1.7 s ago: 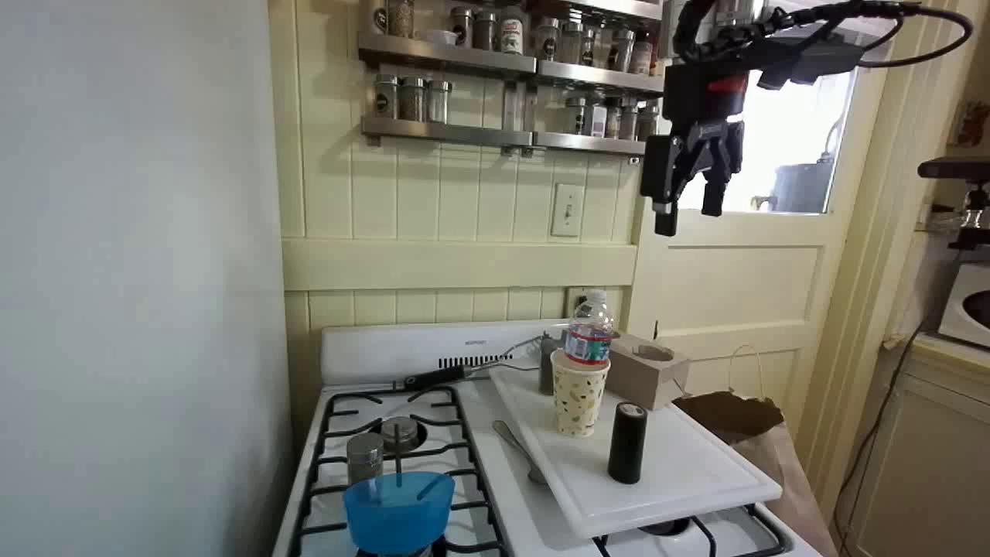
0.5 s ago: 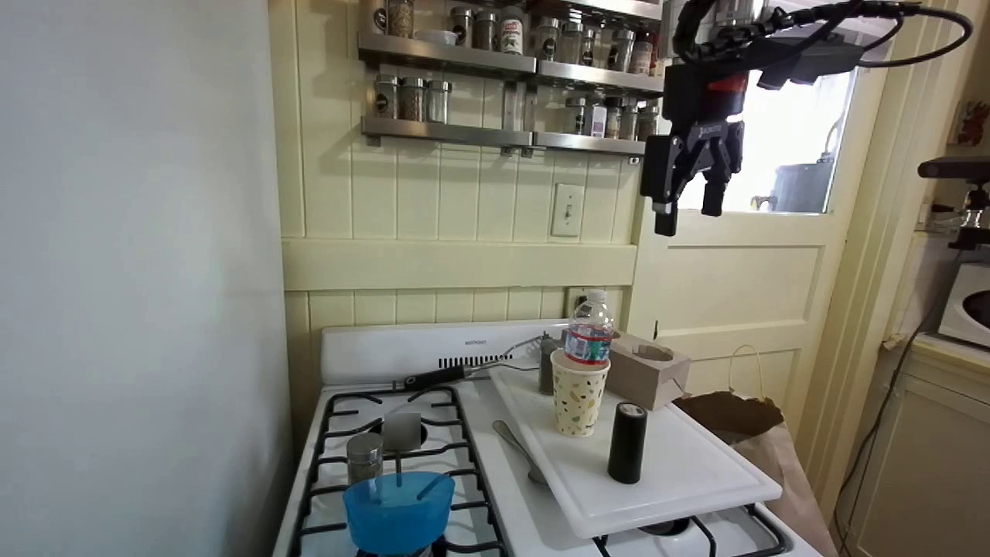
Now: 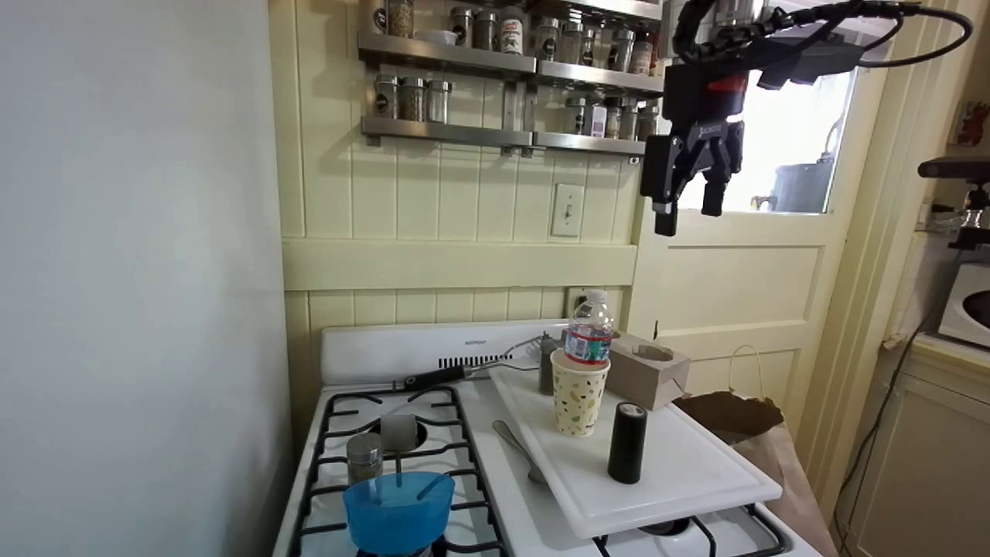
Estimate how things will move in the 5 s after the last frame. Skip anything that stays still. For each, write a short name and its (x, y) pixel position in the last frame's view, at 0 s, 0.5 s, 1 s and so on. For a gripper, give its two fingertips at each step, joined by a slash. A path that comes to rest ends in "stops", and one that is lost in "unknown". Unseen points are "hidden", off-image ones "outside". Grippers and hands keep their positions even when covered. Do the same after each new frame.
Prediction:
gripper: (710, 215)/(668, 234) (710, 215)/(668, 234) (697, 236)/(655, 254) (710, 247)/(660, 265) (691, 277)/(631, 295) (691, 345)/(620, 359) (703, 382)/(621, 391) (688, 377)/(614, 396) (610, 337)/(551, 353) (635, 360)/(578, 380) (653, 385)/(598, 406)

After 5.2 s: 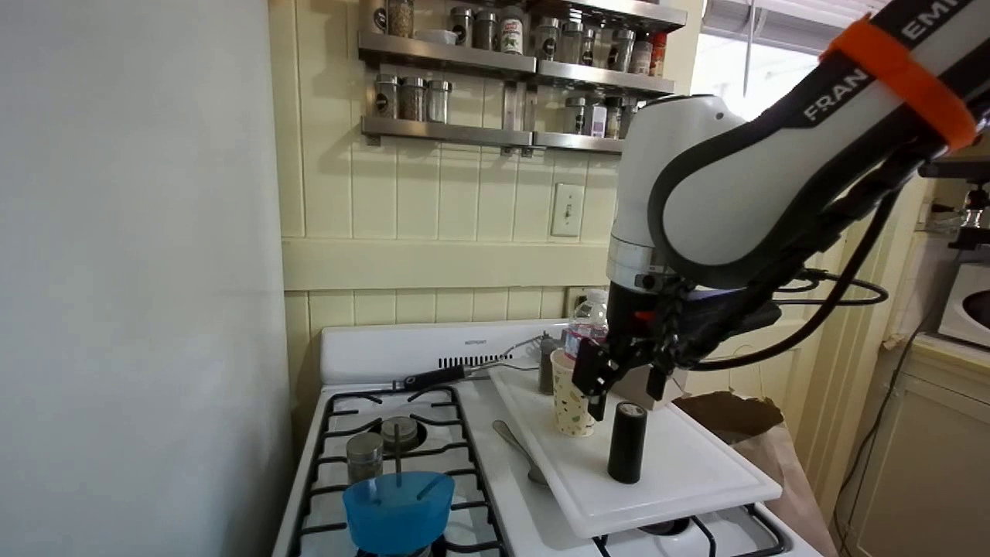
black cylindrical shaker: (626, 442) (626, 442) (625, 442) (636, 428) (670, 401) (701, 371) (704, 357) (695, 350) (686, 343) (659, 336) (647, 345)
gripper: (651, 396)/(597, 416) (639, 418)/(590, 434) (632, 437)/(601, 449) (632, 436)/(610, 444) (683, 403)/(658, 409) (715, 361)/(694, 369) (719, 359)/(700, 367) (729, 350)/(715, 357) (689, 344)/(679, 350) (659, 338)/(652, 346) (645, 344)/(637, 352)

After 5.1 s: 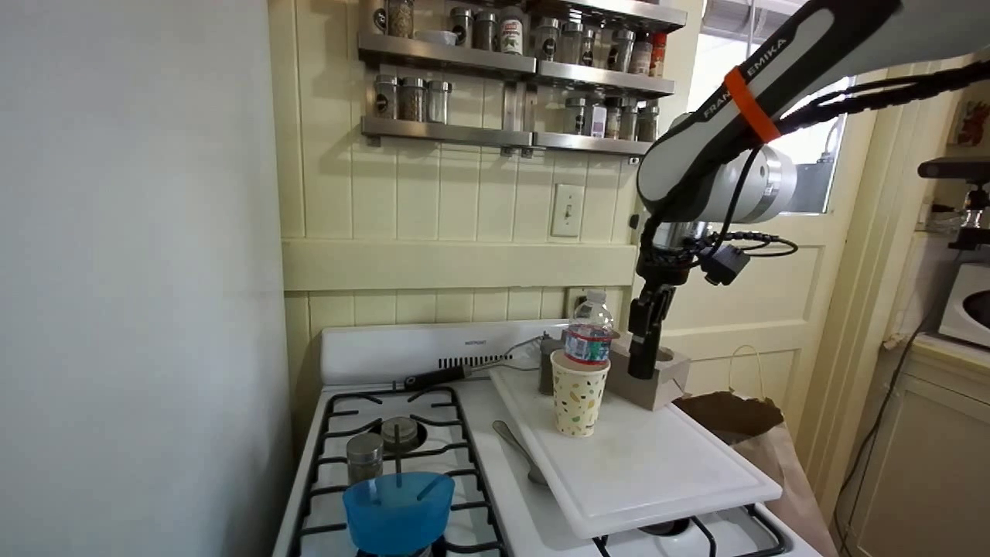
black cylindrical shaker: (645, 347) (639, 353) (636, 364) (634, 378) (632, 387) stops
gripper: (645, 345)/(637, 354) (641, 352)/(629, 360) (642, 363)/(629, 371) (636, 377)/(622, 384) (639, 382)/(623, 389) (647, 372)/(617, 387) (644, 353)/(615, 366) (671, 325)/(645, 343) (698, 308)/(668, 327) (693, 303)/(660, 319) (653, 290)/(620, 304)

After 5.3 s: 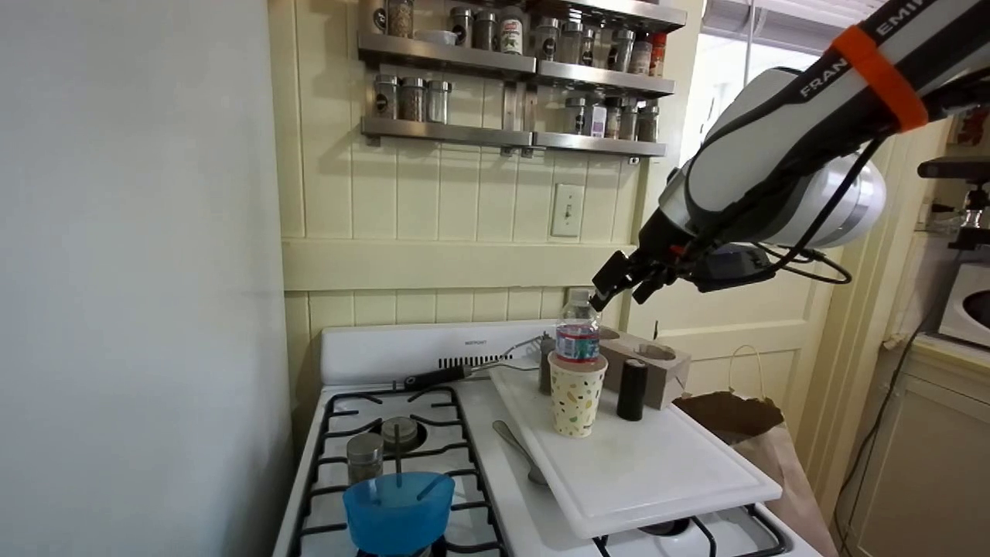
gripper: (634, 300)/(595, 308) (661, 310)/(616, 312) (664, 319)/(630, 336) (656, 310)/(620, 329) (657, 311)/(619, 329) (650, 318)/(596, 325) (665, 329)/(600, 326) (683, 328)/(613, 333) (675, 326)/(603, 332) (607, 303)/(543, 296) (622, 345)/(558, 335)

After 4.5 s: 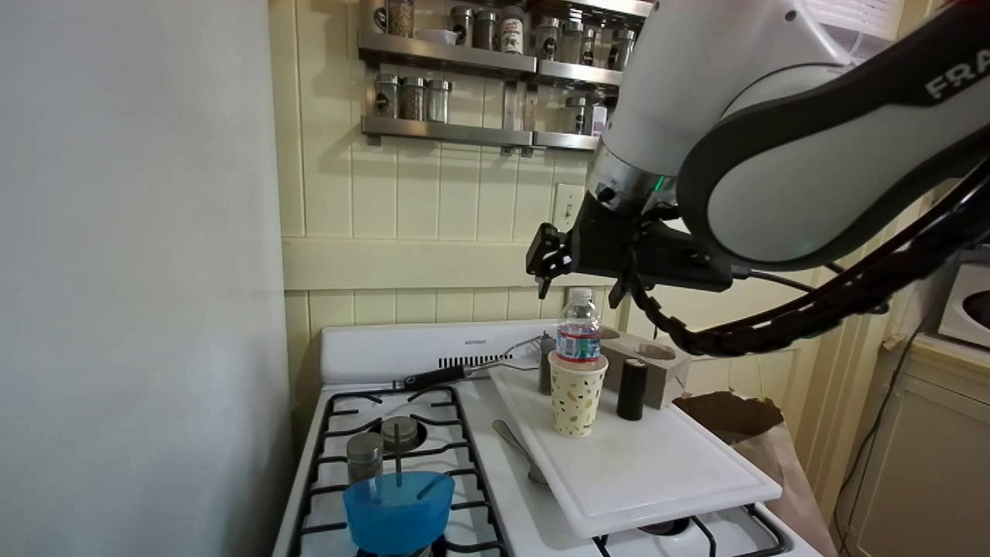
gripper: (609, 303)/(544, 296) (619, 342)/(556, 331) (662, 380)/(589, 383) (663, 359)/(591, 366) (665, 358)/(593, 364) (670, 358)/(598, 359) (678, 389)/(605, 384) (711, 414)/(637, 408) (724, 425)/(650, 419) (713, 406)/(643, 399) (702, 415)/(637, 405)

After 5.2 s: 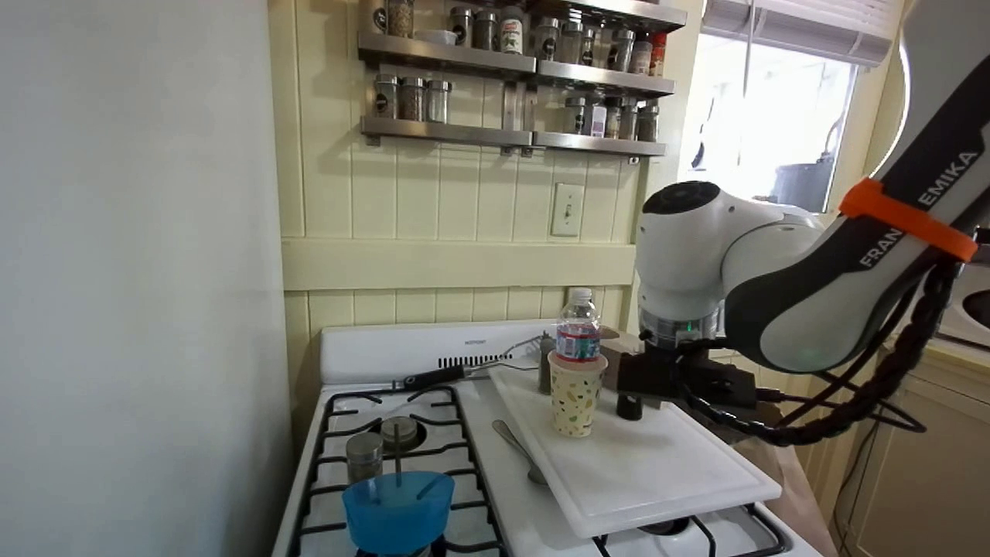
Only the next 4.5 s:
plastic water bottle: (577, 348) (577, 348) (577, 348) (577, 348) (574, 347) (566, 345) (556, 343) (551, 342) (562, 345) (575, 347)
gripper: (705, 420)/(641, 411) (711, 428)/(647, 422) (713, 425)/(650, 419) (693, 402)/(633, 399) (683, 408)/(625, 409) (671, 403)/(615, 407) (654, 401)/(610, 406) (640, 404)/(615, 406) (658, 412)/(631, 415) (706, 425)/(677, 426)

